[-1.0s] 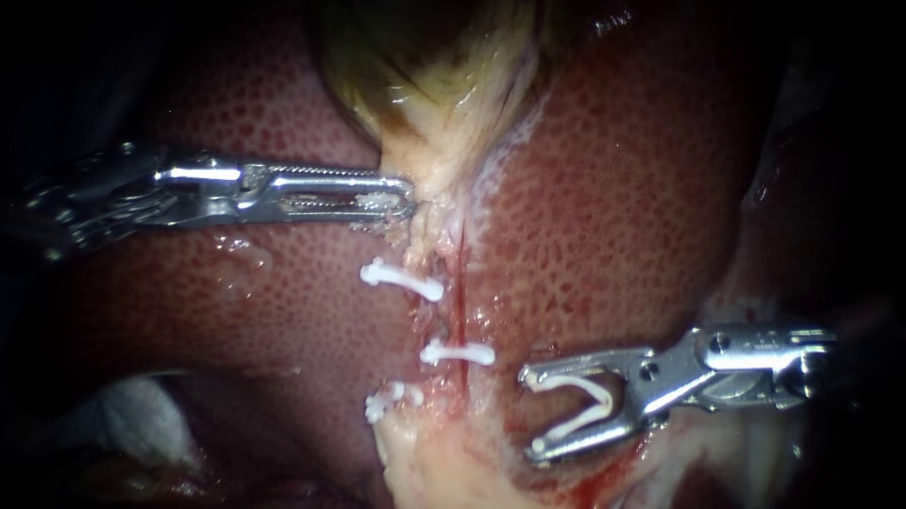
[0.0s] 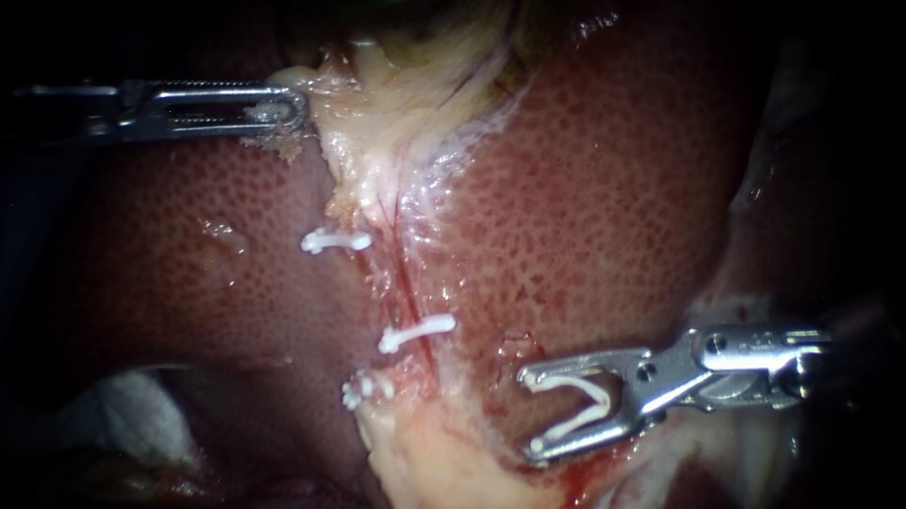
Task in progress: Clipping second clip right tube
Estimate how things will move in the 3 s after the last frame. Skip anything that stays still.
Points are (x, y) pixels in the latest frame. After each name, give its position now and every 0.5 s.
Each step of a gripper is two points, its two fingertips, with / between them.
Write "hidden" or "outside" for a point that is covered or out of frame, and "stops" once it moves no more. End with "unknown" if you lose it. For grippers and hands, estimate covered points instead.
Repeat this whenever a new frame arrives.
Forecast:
white surgical clip: (572, 409) (541, 366) (481, 316) (436, 321) (420, 341) (413, 347) (403, 351)
gallbladder with ducts: (401, 78) (404, 81) (407, 85) (410, 87) stops
left gripper: (306, 100)/(304, 117) (309, 105)/(307, 122) (313, 111)/(312, 128) (317, 114)/(315, 131) stops
right gripper: (520, 376)/(528, 454) (492, 336)/(496, 409) (446, 286)/(434, 353) (410, 292)/(387, 354) (394, 318)/(375, 373) (384, 329)/(370, 376) (371, 338)/(364, 372)

